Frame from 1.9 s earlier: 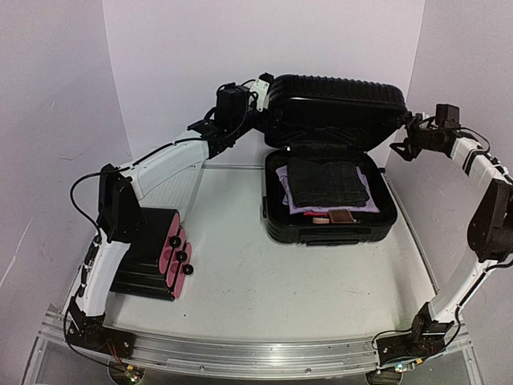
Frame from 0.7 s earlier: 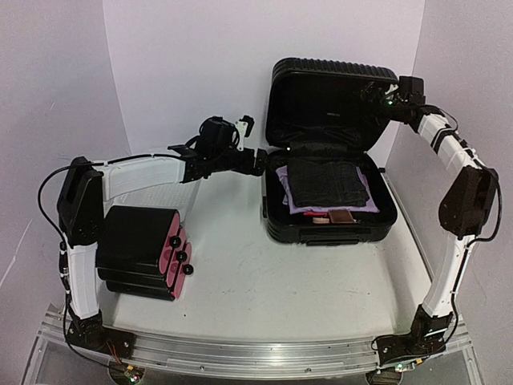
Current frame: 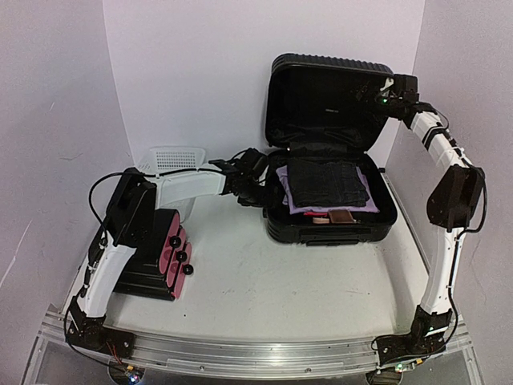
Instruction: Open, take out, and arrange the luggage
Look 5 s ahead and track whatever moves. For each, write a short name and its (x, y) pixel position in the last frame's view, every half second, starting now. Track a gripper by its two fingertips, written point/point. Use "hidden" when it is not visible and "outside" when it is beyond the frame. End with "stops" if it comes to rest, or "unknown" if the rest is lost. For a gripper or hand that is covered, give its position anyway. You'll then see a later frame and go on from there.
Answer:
black hard-shell suitcase: (329, 150) (334, 151) (338, 151) (345, 150) (348, 151) (352, 152) stops
white plastic basket: (162, 187) (162, 187) (162, 187) (162, 187) (162, 187) (162, 187) (162, 187) (162, 187) (162, 187) (184, 191) (209, 197)
folded dark jeans: (326, 183) (331, 187) (335, 189) (342, 187) (347, 188) (351, 190) stops
folded purple shirt: (327, 190) (331, 194) (335, 196) (341, 194) (347, 195) (352, 196) stops
red garment: (324, 196) (327, 199) (331, 201) (338, 200) (343, 200) (348, 200) hidden hidden hidden hidden hidden
brown rectangular palette: (341, 216) (342, 221) (346, 225) (353, 222) (361, 223) (369, 224) stops
round pink compact: (321, 221) (322, 224) (325, 227) (333, 225) (341, 226) (349, 228) (352, 229) (352, 229) hidden hidden hidden
robot's left gripper: (259, 203)/(277, 205) (265, 205)/(273, 206) (268, 207)/(276, 206) (276, 208)/(283, 206) (289, 212)/(302, 208) (275, 209)/(295, 211) (204, 182)/(228, 191) (171, 164)/(200, 171) (186, 174)/(203, 179) (196, 192)/(200, 194) (207, 215)/(208, 218)
robot's right gripper: (349, 92)/(364, 112) (355, 93)/(372, 111) (354, 97)/(372, 111) (358, 121)/(378, 136) (362, 200)/(388, 208) (341, 210)/(370, 210) (304, 238)/(333, 228) (311, 233)/(341, 222) (327, 234)/(358, 223) stops

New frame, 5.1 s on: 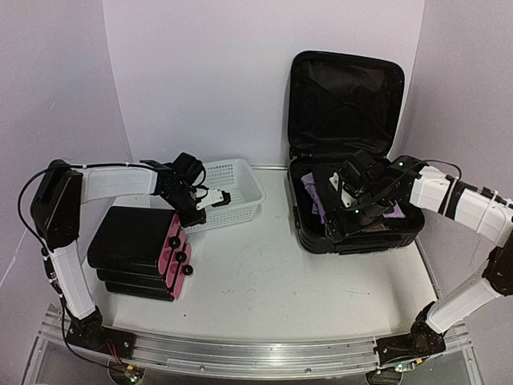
white plastic basket: (213, 197) (225, 204) (232, 208) (236, 211) stops
robot's left gripper: (203, 220)/(204, 223) (220, 232)/(220, 236) (227, 237)/(226, 247) (224, 200)/(231, 220) (202, 153)/(220, 165) (198, 177)/(217, 185) (198, 180)/(217, 187) (198, 182)/(219, 189) (211, 191)/(233, 186) (219, 198)/(239, 189) (194, 193)/(214, 184)
robot's right gripper: (327, 235)/(358, 223) (328, 234)/(358, 222) (330, 233)/(361, 221) (333, 222)/(365, 209) (320, 200)/(342, 189) (320, 202)/(337, 191) (325, 204)/(340, 194) (331, 201)/(336, 198) (336, 197)/(339, 196) (341, 189)/(343, 189) (334, 185)/(337, 186)

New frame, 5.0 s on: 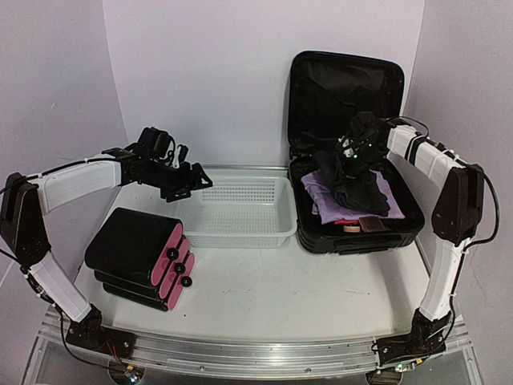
folded dark jeans: (353, 184) (342, 187) (334, 188) (292, 194) (262, 204) (243, 208) (238, 210) (236, 212) stops
robot's left gripper: (190, 194)/(211, 184) (162, 191)/(180, 185) (179, 206)/(187, 203) (184, 206)/(190, 204) (186, 211)/(192, 208) (186, 211)/(192, 208) (186, 211)/(192, 208) (183, 208)/(191, 205) (171, 190)/(187, 187) (162, 167)/(180, 162) (168, 183)/(184, 177)
robot's right gripper: (333, 185)/(336, 186) (320, 187)/(323, 188) (312, 187)/(315, 187) (258, 187)/(261, 188) (228, 209)/(230, 210) (211, 216)/(214, 217) (203, 221)/(213, 225) (202, 210)/(219, 219) (262, 196)/(289, 192) (320, 205)/(346, 193) (304, 195)/(329, 183)

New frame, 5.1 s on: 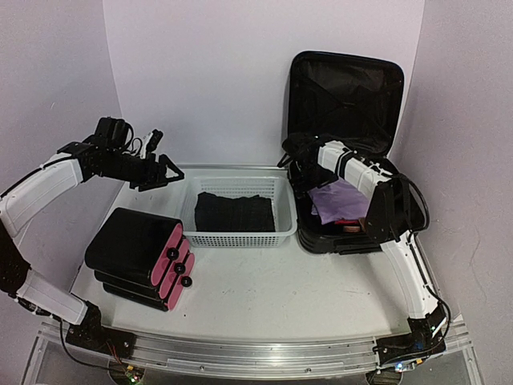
robot's left gripper: (167, 182)/(183, 176) (167, 182)/(182, 176) (167, 181)/(182, 176) (168, 182)/(182, 176) (169, 182)/(183, 176) (171, 182)/(185, 175) (173, 185)/(187, 178) (174, 185)/(188, 179) (175, 186)/(189, 180) stops
robot's right gripper: (305, 195)/(329, 182) (314, 194)/(332, 185) (319, 188)/(331, 186) (322, 184)/(331, 188) (328, 180)/(332, 184) (330, 178)/(333, 183) (335, 177)/(336, 185) stops

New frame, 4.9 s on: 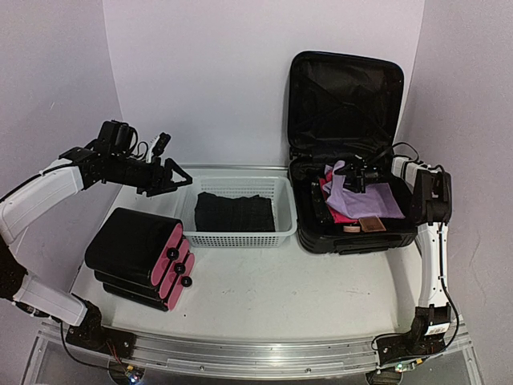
robot's left gripper: (177, 187)/(191, 181) (180, 188)/(195, 183) (182, 189)/(196, 184) (182, 190)/(197, 184) (185, 191)/(199, 186) (185, 191)/(200, 187) (188, 193)/(202, 188) (188, 193)/(203, 189) (189, 194)/(203, 189) (268, 185)/(285, 180) (314, 201)/(334, 197)

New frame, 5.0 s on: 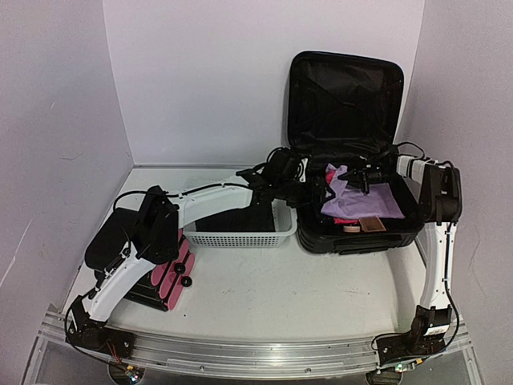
robot's left gripper: (313, 201)/(334, 197) (320, 204)/(342, 201) (320, 205)/(340, 206) (316, 151)/(340, 155) (203, 146)/(225, 148) (176, 159)/(199, 167) (176, 162)/(199, 170) (178, 164)/(200, 170) stops
robot's right gripper: (339, 180)/(339, 181) (339, 179)/(340, 180) (340, 176)/(344, 187) (348, 180)/(368, 186) (337, 227)/(341, 214) (329, 223)/(328, 204) (326, 223)/(323, 201) (325, 221)/(323, 200) (325, 216)/(327, 196) (326, 209)/(334, 188) (325, 207)/(335, 185)

